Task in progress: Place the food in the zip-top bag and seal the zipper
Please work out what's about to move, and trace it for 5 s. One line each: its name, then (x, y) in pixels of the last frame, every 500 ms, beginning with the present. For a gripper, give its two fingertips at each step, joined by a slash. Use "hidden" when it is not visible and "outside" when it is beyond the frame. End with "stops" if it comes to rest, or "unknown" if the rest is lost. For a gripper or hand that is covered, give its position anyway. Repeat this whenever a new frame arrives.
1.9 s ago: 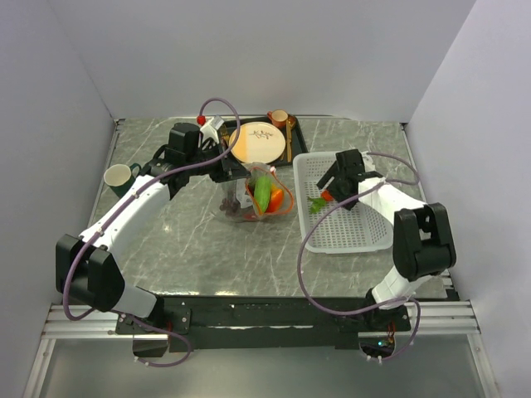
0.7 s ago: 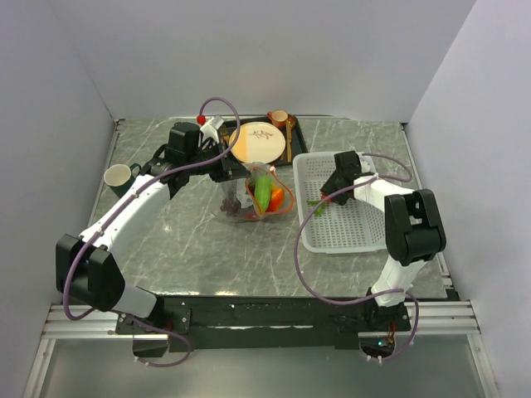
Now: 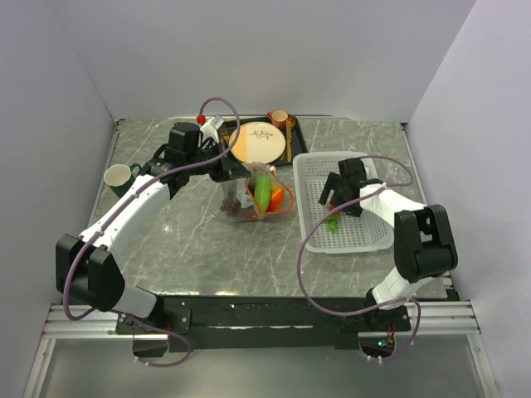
toy carrot with green leaves: (337, 208) (342, 208) (341, 208) (340, 208) (332, 187) (294, 197) (280, 194) (269, 191) (263, 190) stops
green toy cucumber: (263, 192) (263, 192) (263, 192) (263, 192) (263, 192) (263, 192) (265, 192) (266, 192) (265, 187) (265, 184) (266, 181)
dark purple toy grapes: (231, 205) (231, 205) (231, 205) (231, 205) (231, 205) (232, 205) (235, 206) (237, 207) (238, 208) (239, 209) (240, 213)
robot's right gripper: (324, 203)/(346, 212) (325, 181)/(349, 190) (328, 199)/(349, 207) (335, 206)/(344, 211) (328, 188)/(337, 192) (293, 204)/(300, 202) (283, 210)/(290, 208) (265, 186)/(272, 186) (251, 186)/(259, 188) (243, 189)/(251, 189) (244, 190)/(259, 189)

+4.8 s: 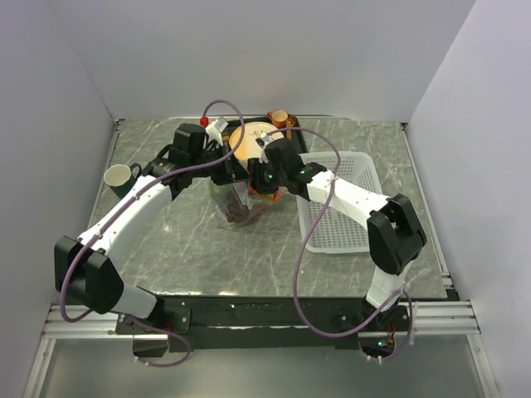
toy carrot with green leaves: (257, 190) (264, 192) (266, 194) (265, 194) (259, 193) (248, 189) (246, 189) (236, 195) (236, 195) (238, 192) (241, 202)
clear zip-top bag with orange zipper: (249, 195) (258, 201) (261, 203) (260, 203) (262, 198) (258, 194) (254, 196) (249, 198) (244, 195) (238, 192) (245, 202)
green toy cucumber: (264, 182) (270, 180) (272, 181) (272, 183) (266, 175) (259, 170) (255, 175) (242, 181) (236, 180) (234, 176) (239, 186)
orange toy pepper: (272, 192) (283, 194) (285, 197) (283, 199) (273, 194) (257, 196) (259, 195) (254, 199) (253, 197) (252, 192) (254, 203)
dark purple toy grapes: (237, 210) (245, 217) (245, 221) (242, 220) (251, 217) (251, 216) (246, 220) (241, 225) (237, 222) (230, 220) (238, 228)
robot's left gripper: (252, 177)/(252, 177) (250, 173)/(250, 173) (250, 173)/(250, 173) (250, 173)/(250, 173) (250, 173)/(250, 173) (256, 169)/(256, 169) (235, 163)/(235, 163) (223, 174)/(223, 174) (226, 187)/(226, 187) (223, 165)/(223, 165) (230, 189)/(230, 189)
robot's right gripper: (241, 192)/(250, 191) (246, 181)/(269, 178) (258, 175)/(282, 173) (296, 192)/(309, 195) (293, 191)/(293, 191) (255, 180)/(255, 180) (267, 185)/(267, 185) (267, 173)/(267, 173) (262, 181)/(262, 181) (254, 177)/(254, 177) (257, 193)/(257, 193)

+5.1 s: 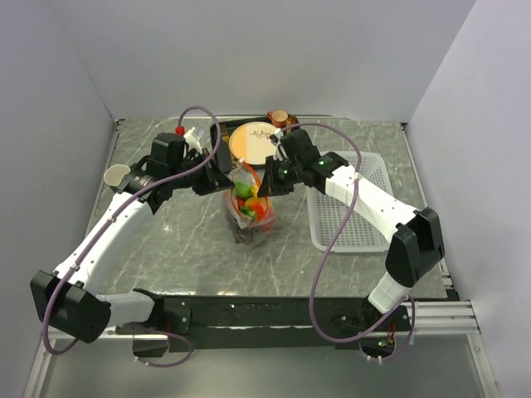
toy carrot with green leaves: (242, 206) (254, 200) (258, 206) (258, 211) (260, 212) (263, 213) stops
clear zip-top bag with orange zipper: (248, 206) (246, 200) (257, 200) (260, 198) stops
green toy cucumber: (242, 190) (255, 181) (262, 180) (266, 180) (266, 182) (269, 183) stops
orange toy pepper: (256, 208) (262, 206) (268, 208) (269, 212) (271, 213) (278, 215) stops
dark purple toy grapes: (242, 231) (231, 214) (242, 213) (246, 214) stops
robot's left gripper: (234, 184)/(234, 184) (250, 176)/(250, 176) (267, 181)/(267, 181) (272, 194)/(272, 194) (273, 196)/(273, 196) (273, 197)/(273, 197) (273, 198)/(273, 198) stops
robot's right gripper: (258, 195)/(258, 195) (268, 193)/(268, 193) (270, 192)/(270, 192) (277, 192)/(277, 192) (275, 185)/(280, 187) (276, 185)/(284, 188) (285, 184)/(307, 194) (275, 187)/(294, 196) (280, 188)/(284, 190) (280, 188)/(286, 191) (280, 188)/(292, 194)

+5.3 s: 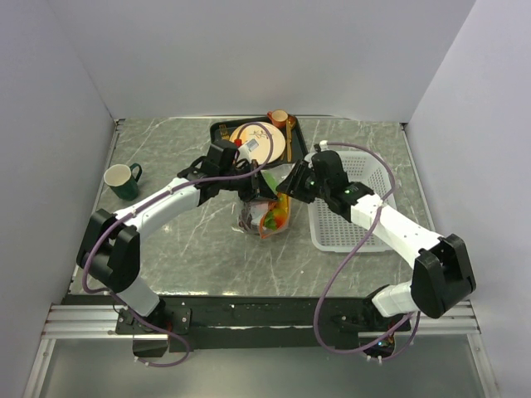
toy carrot with green leaves: (265, 213) (265, 214) (265, 209) (257, 200) (275, 237) (271, 231) (269, 230) (269, 230) stops
clear zip-top bag with orange zipper: (264, 200) (263, 201) (268, 201) (262, 184) (278, 232) (274, 216) (273, 214) stops
green toy cucumber: (270, 184) (270, 186) (272, 185) (249, 174) (270, 219) (262, 211) (258, 211) (259, 211) (262, 209) stops
orange toy pepper: (278, 216) (277, 216) (280, 214) (280, 199) (300, 233) (293, 224) (290, 221) (290, 221) (292, 219) stops
dark purple toy grapes: (246, 216) (246, 216) (253, 216) (260, 202) (278, 252) (272, 234) stops
robot's left gripper: (277, 199)/(277, 199) (278, 200)/(278, 200) (248, 187)/(270, 180) (193, 175)/(214, 164) (210, 170)/(225, 167) (218, 172)/(231, 171) (237, 181)/(239, 176) (251, 181)/(253, 184) (257, 187)/(260, 193) (257, 185)/(262, 189) (262, 184)/(264, 187)
robot's right gripper: (278, 188)/(287, 192) (282, 190)/(282, 190) (285, 185)/(285, 185) (260, 165)/(260, 165) (277, 209)/(277, 209) (270, 196)/(270, 196) (268, 203)/(268, 203) (269, 202)/(269, 202) (273, 199)/(273, 199) stops

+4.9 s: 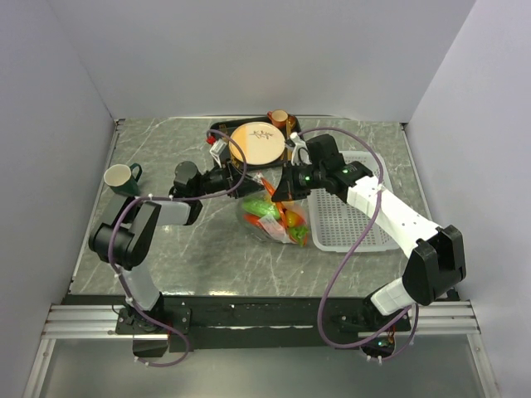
robot's left gripper: (261, 183)/(264, 187) (263, 186)/(263, 186) (265, 184)/(265, 184) (266, 183)/(267, 183) (267, 183)/(268, 183) (269, 183)/(269, 183) (269, 183)/(269, 183) (269, 183)/(269, 183) (269, 183)/(269, 183) (269, 181)/(270, 182) (272, 178)/(273, 179)
robot's right gripper: (273, 199)/(273, 199) (275, 197)/(275, 197) (277, 185)/(290, 183) (267, 172)/(278, 168) (266, 172)/(276, 168) (267, 172)/(271, 170) (265, 172)/(272, 168) (265, 170)/(271, 167) (268, 170)/(272, 169) stops

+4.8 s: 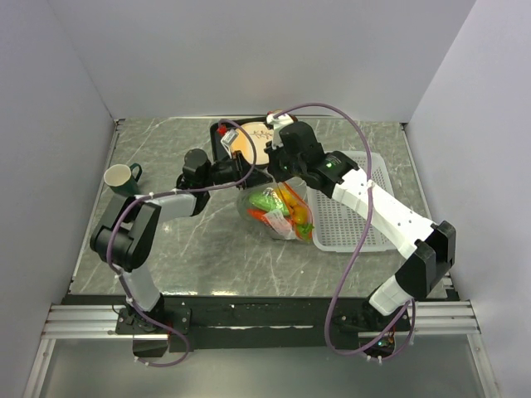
toy carrot with green leaves: (276, 222) (274, 223) (271, 222) (268, 220) (267, 220) (265, 220) (257, 215) (250, 210) (242, 208) (233, 206) (235, 205)
clear zip-top bag with orange zipper: (275, 208) (275, 208) (273, 207) (269, 206) (268, 205) (266, 204) (259, 200) (251, 196) (243, 193) (234, 190) (236, 190)
green toy cucumber: (269, 202) (268, 202) (265, 202) (261, 200) (259, 200) (257, 201) (250, 196) (243, 191) (234, 189) (225, 187) (227, 187)
orange toy pepper: (300, 215) (298, 217) (295, 218) (292, 217) (290, 218) (288, 217) (280, 211) (271, 204) (262, 201) (253, 199) (256, 198)
dark purple toy grapes: (275, 229) (274, 228) (272, 226) (268, 224) (267, 223) (265, 223) (259, 220) (252, 217) (244, 215) (236, 213) (237, 214)
robot's left gripper: (272, 178)/(273, 179) (273, 177)/(273, 178) (269, 174)/(269, 174) (264, 171)/(264, 171) (262, 173)/(262, 173) (257, 171)/(257, 171) (243, 160)/(243, 160) (236, 159)/(236, 159) (226, 160)/(226, 160) (214, 156)/(214, 156) (222, 157)/(222, 157)
robot's right gripper: (270, 169)/(270, 169) (271, 169)/(271, 169) (271, 170)/(271, 170) (268, 172)/(268, 172) (267, 176)/(267, 176) (264, 179)/(264, 179) (270, 198)/(270, 198) (273, 199)/(273, 199) (273, 201)/(273, 201) (273, 215)/(273, 215) (277, 218)/(277, 218)

